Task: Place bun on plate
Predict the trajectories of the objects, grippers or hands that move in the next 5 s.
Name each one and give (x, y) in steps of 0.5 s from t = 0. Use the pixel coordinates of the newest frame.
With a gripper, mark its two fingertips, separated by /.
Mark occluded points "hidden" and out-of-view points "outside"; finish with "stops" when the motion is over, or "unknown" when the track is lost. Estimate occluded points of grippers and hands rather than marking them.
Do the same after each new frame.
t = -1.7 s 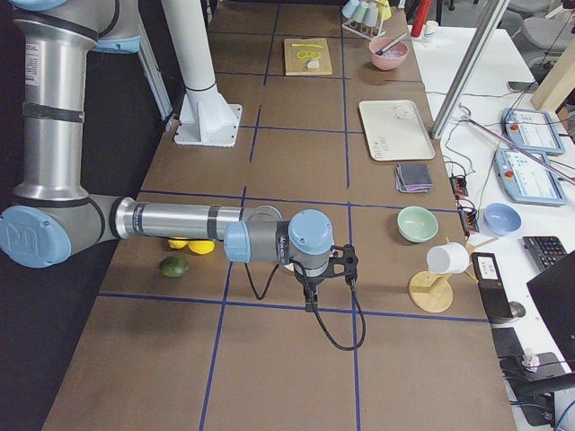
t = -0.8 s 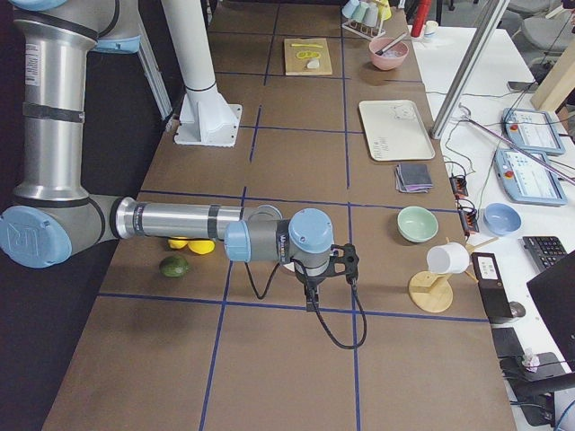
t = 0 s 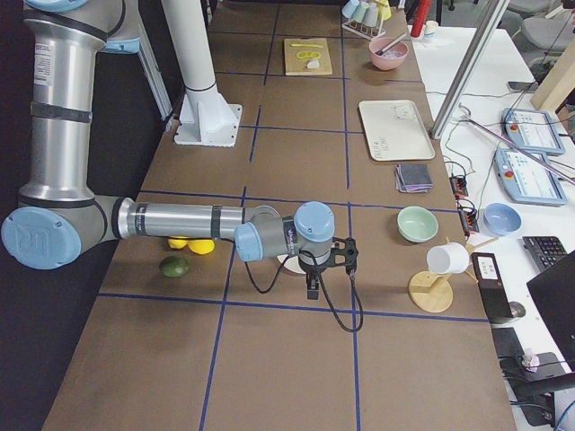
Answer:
cream round plate: (305, 251) (305, 251) (305, 251) (305, 251) (306, 249) (309, 237) (313, 225) (316, 206) (316, 172) (317, 138) (315, 123)
robot's right gripper: (313, 264)/(312, 294) (313, 258)/(311, 284) (307, 258)/(305, 284) (305, 259)/(303, 284) (304, 262)/(302, 285) (304, 269)/(303, 277) (306, 262)/(306, 264) (314, 225)/(314, 226) (323, 180)/(323, 181) (315, 144)/(315, 145) (306, 136)/(305, 137)

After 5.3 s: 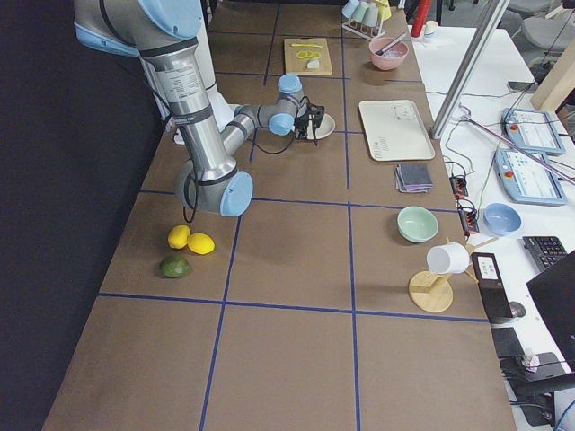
robot's left gripper: outside outside outside (308, 11)/(309, 19) (308, 40)/(310, 49) (311, 56)/(313, 65) (310, 59)/(312, 68) (310, 61)/(311, 67) (310, 62)/(311, 65) (310, 59)/(311, 62) (306, 70)/(306, 73)
robot's right gripper: (305, 137)/(305, 138) (308, 132)/(305, 141) (320, 126)/(315, 143) (328, 143)/(328, 160) (329, 173)/(333, 193) (327, 188)/(332, 209) (327, 190)/(332, 211) (327, 190)/(332, 211) (327, 190)/(332, 211) (327, 189)/(332, 210) (324, 197)/(328, 220)

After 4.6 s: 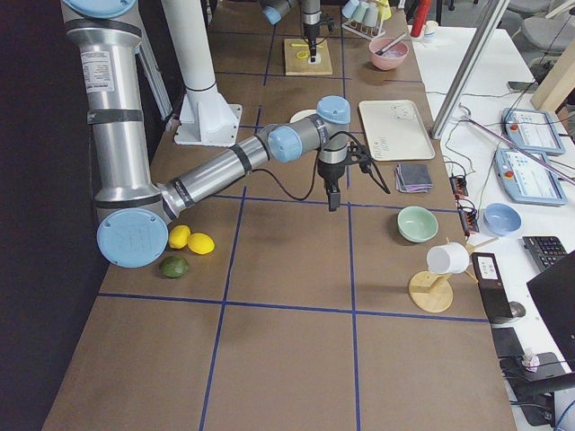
small white bun: (314, 58) (314, 80) (314, 101) (313, 115) (312, 119) (311, 124) stops
robot's left gripper: (311, 58)/(312, 62) (304, 76)/(304, 80) (307, 101)/(308, 105) (311, 118)/(311, 122) (309, 123)/(310, 127) (309, 120)/(310, 129) (315, 106)/(316, 118) (321, 69)/(320, 81) (331, 43)/(328, 54) (337, 13)/(333, 22) outside
robot's right gripper: (327, 189)/(332, 210) (323, 205)/(327, 229) (320, 245)/(324, 273) (320, 253)/(324, 282) (320, 253)/(324, 283) (321, 252)/(325, 282) (321, 252)/(325, 282) (321, 252)/(324, 283) (321, 254)/(324, 285) (318, 260)/(320, 292) (313, 266)/(313, 298)

